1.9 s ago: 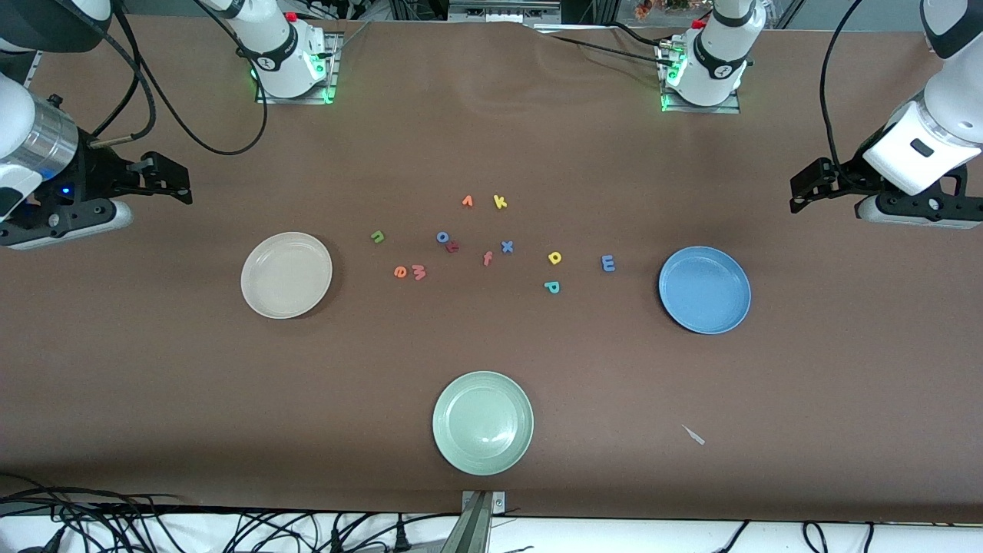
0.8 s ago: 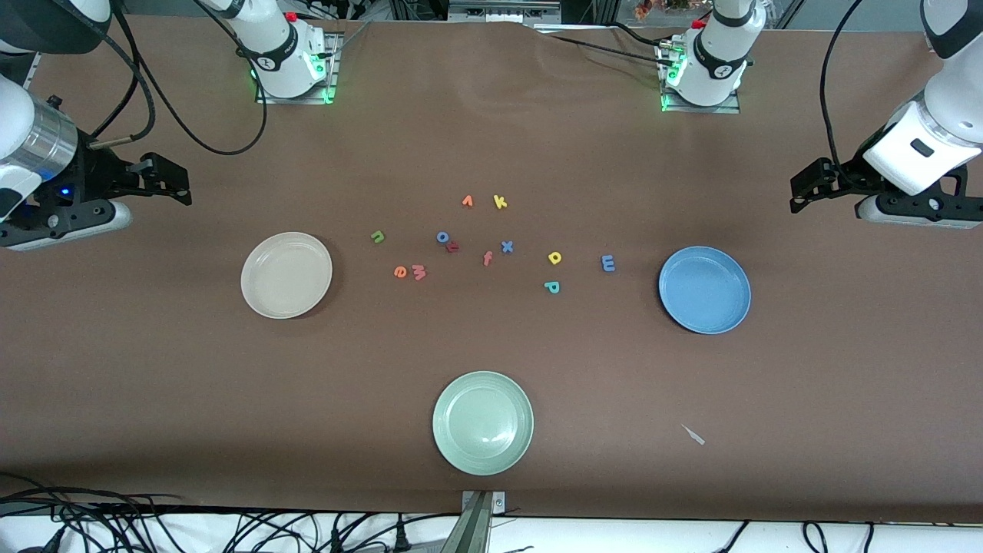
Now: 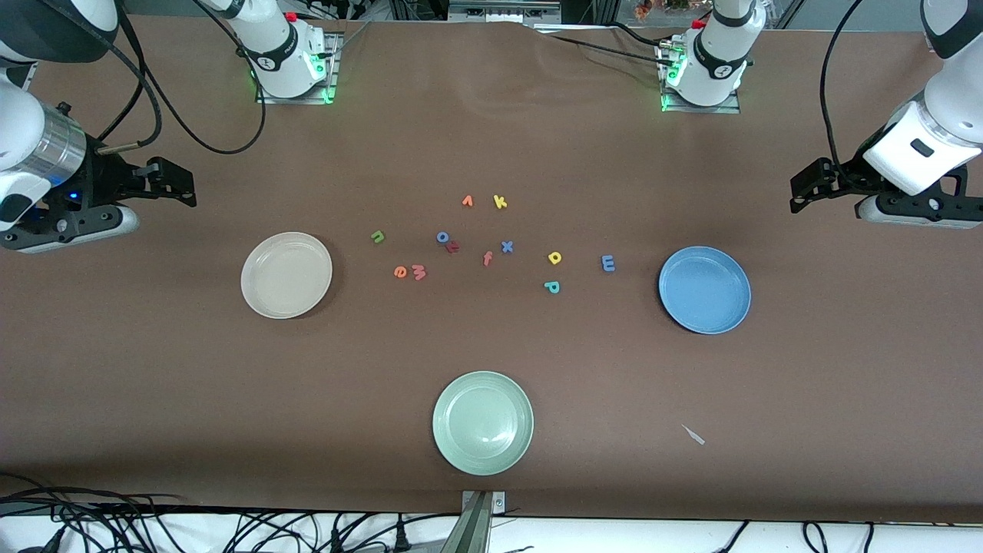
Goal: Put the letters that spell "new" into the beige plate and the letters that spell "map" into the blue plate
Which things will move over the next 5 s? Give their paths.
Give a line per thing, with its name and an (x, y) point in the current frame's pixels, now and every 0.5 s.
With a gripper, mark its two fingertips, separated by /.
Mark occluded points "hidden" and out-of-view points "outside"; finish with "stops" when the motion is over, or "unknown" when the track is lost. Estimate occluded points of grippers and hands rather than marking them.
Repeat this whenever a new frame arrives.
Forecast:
robot's left gripper: (794, 207)/(853, 212) (794, 207)/(853, 212) (794, 207)/(853, 212) (792, 211)/(851, 216) (793, 214)/(851, 219) (792, 214)/(851, 219) (789, 214)/(848, 219) (790, 224)/(848, 229) (744, 224)/(799, 233) (654, 231)/(703, 232) (594, 263)/(635, 257)
robot's right gripper: (131, 214)/(192, 201) (147, 213)/(207, 201) (171, 217)/(229, 206) (193, 214)/(251, 206) (224, 214)/(280, 209) (258, 217)/(312, 214) (288, 222)/(339, 220) (312, 220)/(361, 221) (325, 221)/(372, 222) (338, 216)/(382, 220) (344, 218)/(386, 222)

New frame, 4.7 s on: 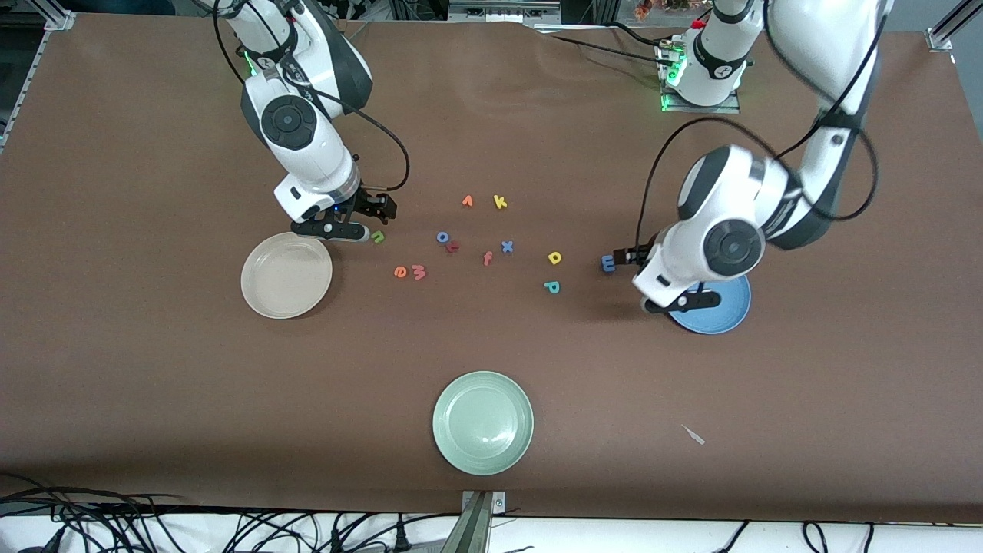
blue letter m: (608, 263) hidden hidden hidden hidden hidden hidden hidden (687, 284) stops
robot's left gripper: (624, 255)/(668, 251) (576, 251)/(614, 247) (587, 251)/(623, 250) (595, 255)/(614, 255) (602, 265)/(613, 264) (650, 273)/(663, 273) (691, 276)/(702, 277) (666, 278)/(703, 281) (597, 272)/(638, 261) (567, 293)/(595, 268) (541, 292)/(561, 266)
robot's right gripper: (340, 216)/(383, 220) (348, 221)/(389, 225) (355, 224)/(393, 227) (358, 225)/(396, 227) (358, 232)/(396, 229) (359, 236)/(397, 230) (357, 238)/(393, 231) (363, 239)/(386, 234) (366, 241)/(378, 238) (328, 249)/(340, 245) (255, 272)/(268, 266)

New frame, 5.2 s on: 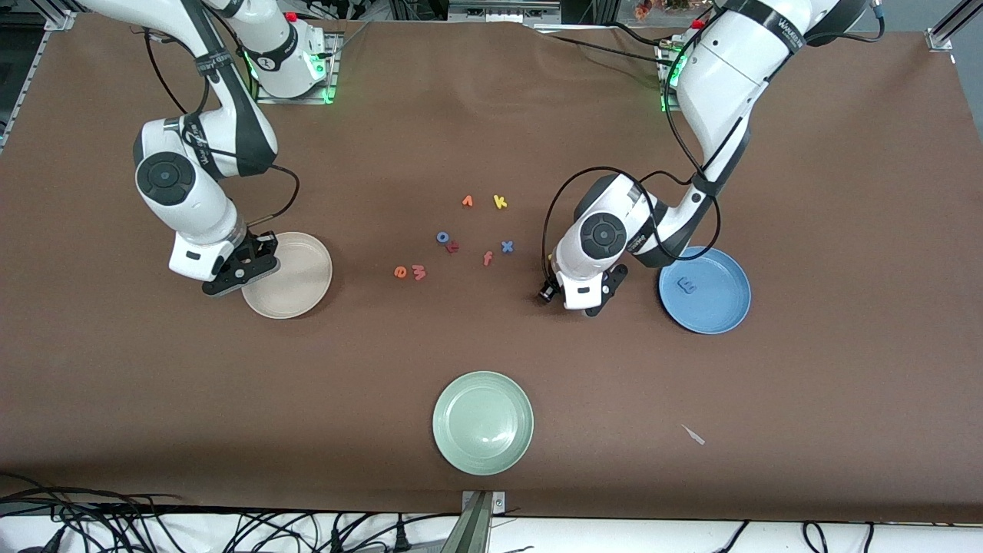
robot's left gripper: (543, 292)/(562, 267) (544, 292)/(558, 273) (547, 289)/(554, 280) (564, 292)/(572, 283) (618, 292)/(628, 285) (681, 289)/(693, 284) (707, 275)/(719, 271) (691, 275)/(725, 266) (607, 271)/(645, 254) (542, 260)/(574, 241) (538, 258)/(560, 244)
robot's right gripper: (248, 272)/(261, 266) (264, 271)/(293, 260) (315, 268)/(350, 257) (388, 263)/(421, 257) (368, 277)/(402, 277) (373, 277)/(404, 279) (380, 275)/(408, 278) (391, 276)/(403, 277) (369, 280)/(382, 279) (279, 289)/(295, 285) (317, 273)/(348, 270)

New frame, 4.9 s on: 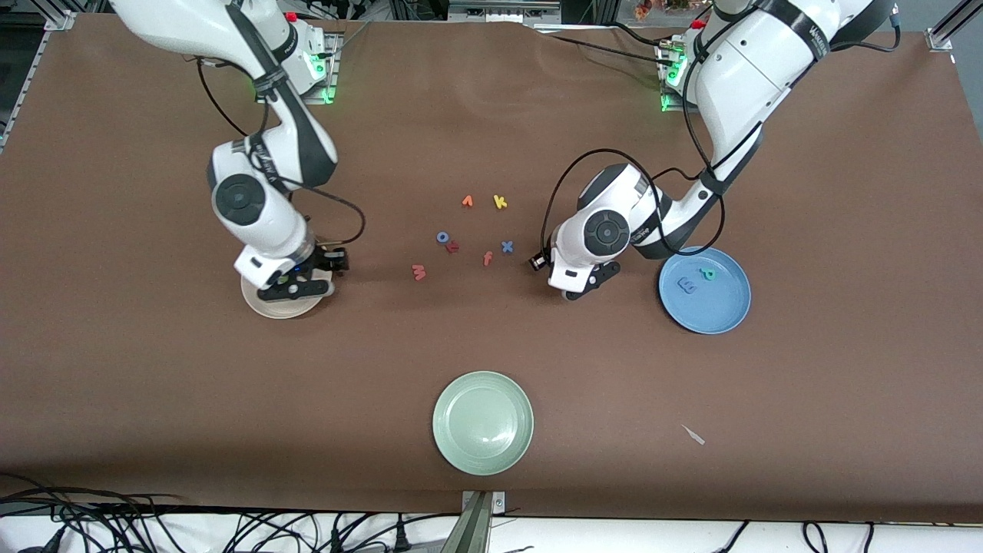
pink letter w: (419, 272) hidden hidden hidden hidden hidden hidden (306, 255) stops
robot's left gripper: (537, 258)/(560, 244) (545, 257)/(556, 249) (559, 268)/(569, 262) (620, 284)/(631, 278) (702, 298)/(714, 293) (702, 292)/(720, 286) (691, 303)/(732, 292) (702, 287)/(752, 278) (744, 261)/(800, 266) (758, 220)/(820, 225) (767, 195)/(827, 198)
robot's right gripper: (308, 275)/(339, 272) (399, 255)/(432, 253) (400, 271)/(432, 265) (405, 276)/(435, 270) (415, 276)/(427, 274) (341, 292)/(353, 288) (302, 262)/(319, 256) (270, 252)/(304, 242) (245, 249)/(290, 238) (246, 252)/(291, 241) (214, 285)/(258, 271)

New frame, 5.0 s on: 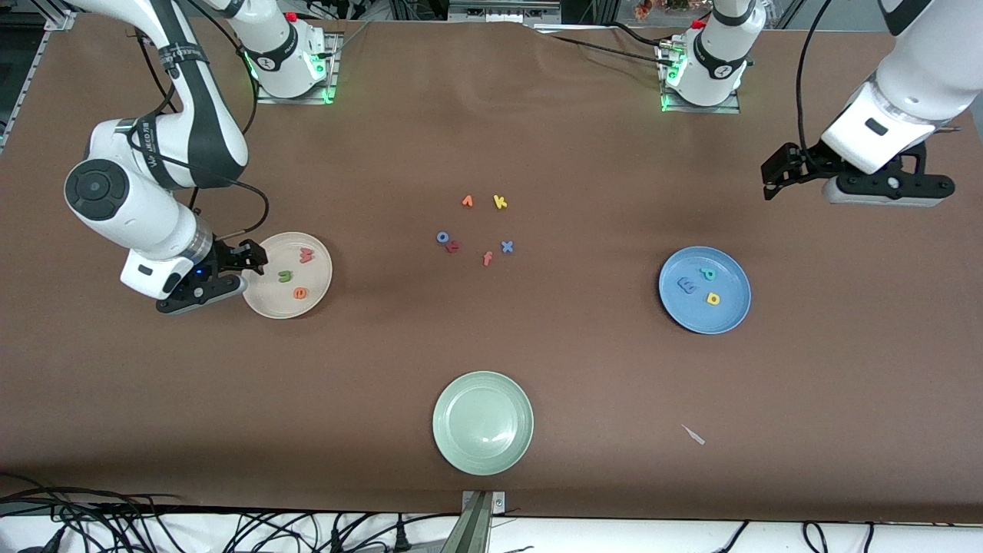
robot's left gripper: (769, 194)/(828, 197) (775, 190)/(834, 193) (771, 185)/(831, 188) (778, 186)/(838, 189) (785, 191)/(845, 193) (781, 200)/(840, 202) (783, 212)/(843, 214) stops
robot's right gripper: (214, 285)/(258, 271) (196, 258)/(249, 246) (111, 180)/(175, 170) (88, 140)/(151, 131) (78, 120)/(141, 112) (75, 125)/(138, 117) (77, 128)/(140, 120) (83, 133)/(146, 124) (82, 133)/(148, 124) (95, 133)/(163, 124) (90, 136)/(158, 128)

